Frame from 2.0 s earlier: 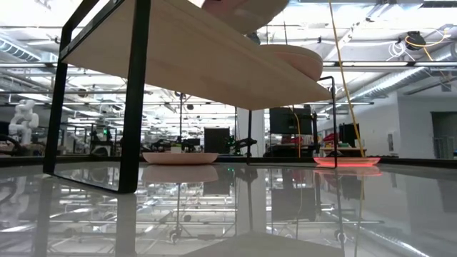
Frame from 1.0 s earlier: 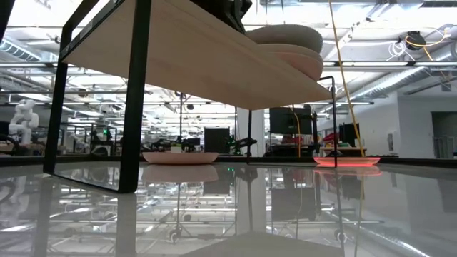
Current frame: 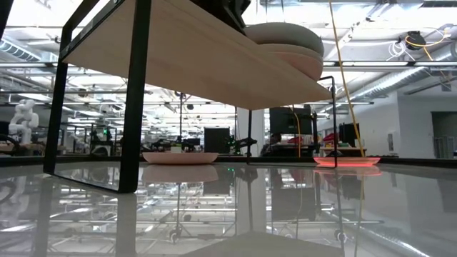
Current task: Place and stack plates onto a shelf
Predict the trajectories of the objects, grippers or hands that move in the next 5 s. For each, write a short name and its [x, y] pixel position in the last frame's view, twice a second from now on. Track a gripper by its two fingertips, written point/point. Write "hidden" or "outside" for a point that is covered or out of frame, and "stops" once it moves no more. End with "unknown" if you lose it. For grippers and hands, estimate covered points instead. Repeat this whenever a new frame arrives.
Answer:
grey-green plate: [283, 41] [283, 47] [282, 53] stops
robot's left gripper: [254, 38]/[250, 38] [262, 32]/[254, 30] [232, 23]/[222, 16] [187, 10]/[180, 3] [174, 24]/[168, 20] [174, 23]/[169, 19] [172, 26]/[167, 23] stops
robot's right gripper: outside outside outside outside outside [349, 47]/[349, 47] [344, 94]/[344, 94] [352, 122]/[352, 122] [355, 136]/[356, 133] [359, 149]/[358, 144] [361, 152]/[359, 146]

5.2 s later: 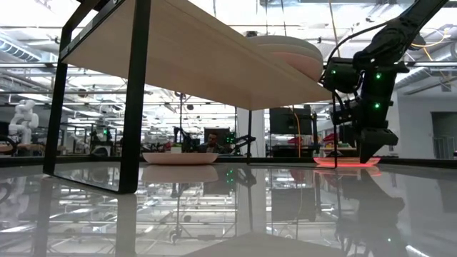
translucent red plate: [347, 161] [347, 161] [348, 161] [350, 160] [353, 157] [354, 145] [339, 117] [315, 74] [290, 41] [264, 26] [238, 11]
robot's right gripper: [361, 152]/[358, 145] [360, 155]/[356, 149] [366, 159]/[362, 153] [365, 157]/[364, 156] [362, 153]/[362, 153] [356, 133]/[356, 133] [338, 101]/[338, 101] [319, 57]/[319, 57] [294, 19]/[294, 19] outside outside

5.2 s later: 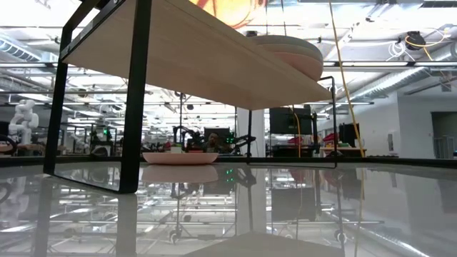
translucent red plate: [227, 5] [215, 11] [207, 16] [204, 19] [201, 22] hidden hidden hidden hidden hidden hidden
robot's left gripper: [174, 25]/[169, 20] [174, 25]/[168, 20] [174, 25]/[168, 20] [174, 25]/[168, 20] [174, 25]/[168, 20] [174, 25]/[168, 20] [172, 29]/[166, 25] [168, 64]/[164, 65] [158, 104]/[153, 111] [155, 139]/[146, 147] [161, 148]/[151, 157]
robot's right gripper: outside outside outside outside [200, 5]/[199, 5] [201, 1]/[198, 2] outside outside outside outside outside

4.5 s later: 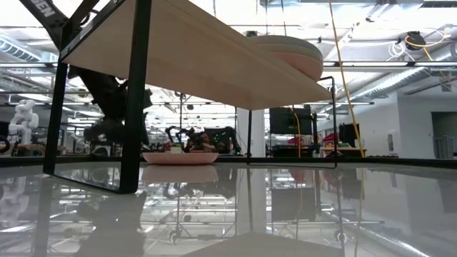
pink plate: [180, 158] [180, 158] [181, 158] [176, 148] [169, 126] [155, 86] hidden hidden [220, 7] [242, 6] [266, 11]
robot's left gripper: [155, 139]/[146, 147] [161, 148]/[151, 157] [162, 152]/[155, 159] [160, 154]/[159, 155] [160, 129]/[159, 129] [165, 89]/[164, 90] [174, 48]/[174, 49] [177, 17]/[177, 17] [205, 10]/[204, 11] [211, 4]/[211, 4] [236, 19]/[235, 19]

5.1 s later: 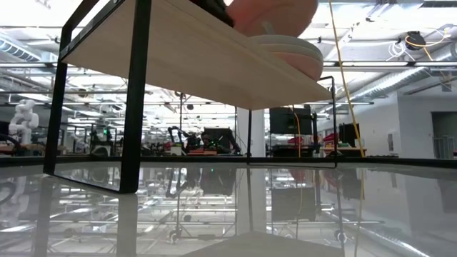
pink plate: [271, 12] [275, 19] [273, 31] [264, 43] [269, 45] [278, 42] [281, 46] stops
robot's left gripper: [239, 23]/[238, 24] [243, 30]/[242, 31] [239, 42]/[236, 43] [240, 42]/[236, 45] [241, 41]/[233, 44] [245, 36]/[237, 38] [245, 22]/[235, 17] [213, 10]/outside outside [157, 31]/[154, 27] [156, 50]/[154, 47]
robot's right gripper: outside outside outside outside outside outside outside outside outside [335, 11]/[335, 11] [361, 25]/[361, 25]

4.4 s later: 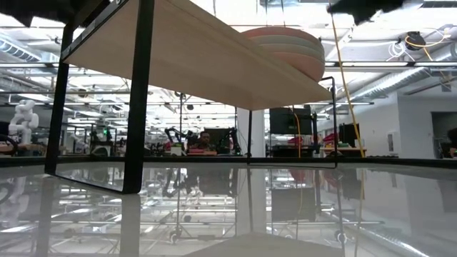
robot's left gripper: [157, 22]/[154, 18] [157, 49]/[154, 46] [155, 54]/[155, 54] [153, 57]/[153, 57] [146, 72]/[146, 72] [136, 70]/[136, 70] [129, 69]/[129, 69] [126, 70]/[126, 70] [123, 68]/[123, 68] [121, 59]/[121, 59] [120, 59]/[120, 59]
robot's right gripper: [330, 3]/[330, 3] [357, 20]/[357, 20] [366, 35]/[366, 35] [367, 45]/[367, 45] [369, 50]/[369, 50] [370, 58]/[370, 58] [380, 51]/[380, 51] [379, 46]/[379, 46] [378, 50]/[378, 50] [366, 57]/[366, 57] [361, 65]/[361, 65]

